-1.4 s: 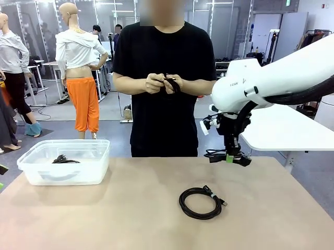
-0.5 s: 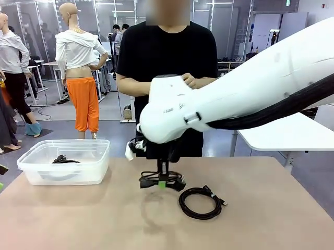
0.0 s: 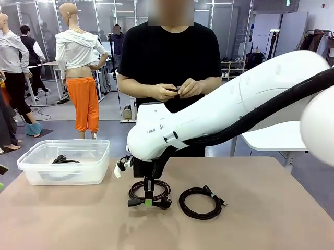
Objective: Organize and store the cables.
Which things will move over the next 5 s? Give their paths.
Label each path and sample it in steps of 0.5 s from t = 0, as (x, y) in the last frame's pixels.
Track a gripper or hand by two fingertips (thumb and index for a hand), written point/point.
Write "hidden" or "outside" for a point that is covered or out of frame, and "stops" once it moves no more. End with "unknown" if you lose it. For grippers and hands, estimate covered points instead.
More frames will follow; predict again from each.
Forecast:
coiled black cable with grey strap: (178, 95) (179, 95) (181, 94) (182, 94) (181, 92) (180, 91) (179, 91) (179, 91) (180, 90) (183, 88) (187, 88)
hand on the left: (176, 87)/(177, 93) (177, 86)/(179, 92) (179, 86)/(180, 90) (181, 85)/(181, 89) (179, 82)/(180, 85) (178, 82)/(179, 85) (177, 82)/(177, 86) (176, 83)/(177, 86) (176, 81)/(178, 86) (179, 77)/(183, 81) (183, 78)/(188, 82)
hand on the right: (181, 87)/(178, 93) (182, 87)/(180, 91) (183, 86)/(181, 89) (184, 85)/(182, 87) (183, 82)/(181, 84) (183, 81)/(180, 85) (182, 81)/(179, 85) (182, 82)/(179, 84) (182, 80)/(179, 82) (186, 78)/(184, 80) (191, 77)/(189, 80)
robot's left gripper: outside/(5, 173) outside/(5, 173) (2, 190)/(9, 172) (44, 184)/(50, 166) (107, 200)/(108, 176) (139, 206)/(141, 180) (145, 208)/(147, 183) (146, 207)/(148, 183) (145, 210)/(147, 185) (144, 210)/(144, 188) (151, 210)/(150, 190)
robot's right gripper: (148, 201)/(148, 206) (145, 197)/(143, 206) (158, 181)/(154, 196) (204, 173)/(203, 187) (261, 176)/(264, 195) (300, 171)/(303, 190) (304, 175)/(308, 196) stops

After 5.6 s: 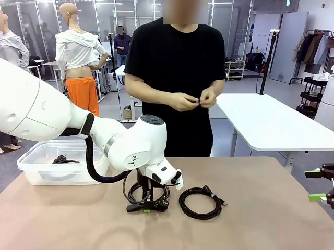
coiled black power cord: (149, 196) (148, 194) (140, 185) (130, 176) (128, 177) (114, 163) (81, 140) (60, 133) (62, 142) (63, 149) (62, 156)
coiled black cable with grey strap: (198, 105) (205, 116) (218, 135) (243, 172) (254, 191) (256, 193) stops
hand on the left: (197, 99)/(198, 104) (206, 113)/(203, 119) (196, 127)/(195, 135) (166, 141)/(163, 146) (156, 142)/(152, 146) (149, 152)/(145, 155) (144, 156)/(139, 160) (144, 156)/(140, 160) (150, 154)/(147, 157) (157, 145)/(153, 150) (147, 149)/(145, 155)
hand on the right: (202, 98)/(200, 102) (209, 113)/(207, 119) (218, 133)/(212, 133) (240, 165)/(243, 163) (246, 174)/(257, 176) (217, 155)/(221, 158) (206, 144)/(208, 147) (206, 145)/(207, 149) (205, 153)/(208, 156) (221, 154)/(224, 157) (207, 155)/(211, 158)
robot's left gripper: (147, 208)/(147, 202) (147, 206)/(147, 202) (142, 195)/(142, 191) (124, 182)/(125, 178) (123, 184)/(124, 180) (115, 174)/(116, 169) (73, 138)/(74, 134) (49, 135)/(49, 132) (56, 143)/(56, 140) (53, 154)/(58, 141) (51, 153)/(56, 138)

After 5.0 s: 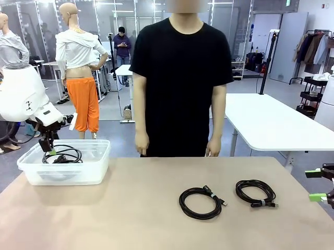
hand on the left: (147, 149)/(145, 155) (127, 154)/(125, 158) (115, 154)/(112, 158) (125, 154)/(123, 158) (126, 154)/(124, 158) stops
hand on the right: (207, 155)/(211, 158) (181, 154)/(184, 158) (173, 155)/(177, 158) (181, 154)/(184, 158) stops
robot's left gripper: (51, 153)/(56, 138) (51, 154)/(55, 138) (52, 154)/(56, 138) (52, 154)/(56, 138) (52, 154)/(56, 138) (45, 150)/(51, 135) (3, 169)/(17, 151) outside outside stops
robot's right gripper: (305, 176)/(309, 196) (305, 176)/(309, 196) (305, 176)/(309, 196) (305, 176)/(309, 196) (305, 176)/(309, 196) (286, 162)/(295, 182) (251, 149)/(256, 162) (236, 152)/(234, 164) (231, 162)/(224, 175) (234, 159)/(226, 172) (229, 178)/(215, 188)

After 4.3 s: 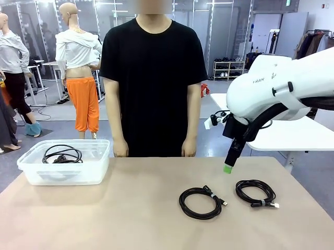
coiled black USB extension cable: (201, 203) (201, 203) (201, 203) (201, 203) (202, 203) (201, 199) (198, 191) (193, 180) (187, 182) (156, 192) (132, 200)
robot's right gripper: (234, 159)/(227, 172) (230, 170)/(218, 181) (229, 186)/(213, 195) (228, 190)/(211, 198) (220, 197)/(214, 200) (217, 196)/(213, 198) (213, 184)/(210, 185) (210, 176)/(207, 177) (208, 175)/(205, 176) (170, 188)/(167, 189) (148, 194)/(145, 196)

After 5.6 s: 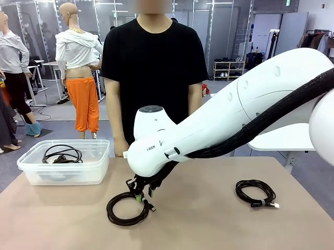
robot's left gripper: outside outside (14, 187)/(26, 169) (98, 183)/(91, 172) (117, 193)/(107, 182) (116, 192)/(106, 181) (134, 178)/(117, 175) (161, 172)/(135, 171) (167, 178)/(141, 177) (158, 183)/(134, 183) (155, 197)/(132, 198)
robot's right gripper: (152, 195)/(134, 201) (170, 179)/(148, 185) (204, 170)/(185, 177) (244, 164)/(229, 174) (254, 157)/(241, 167) (254, 157)/(241, 167) (263, 161)/(252, 170) (316, 168)/(314, 178) outside stops

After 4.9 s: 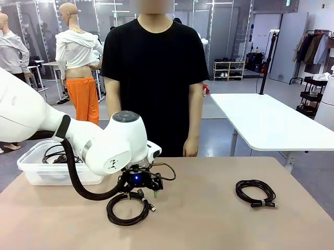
coiled black USB extension cable: (129, 208) (129, 208) (129, 208) (128, 204) (124, 191) (117, 173) (102, 158) (73, 147) (53, 143) (55, 151) (60, 155)
robot's left gripper: (155, 195)/(132, 196) (157, 197)/(133, 200) (154, 199)/(137, 202) (147, 200)/(142, 201) (147, 180)/(143, 180) (139, 158)/(135, 158) (138, 160)/(134, 160) (103, 141)/(100, 141) (69, 139)/(66, 140) (73, 147)/(70, 148) (82, 149)/(66, 150)

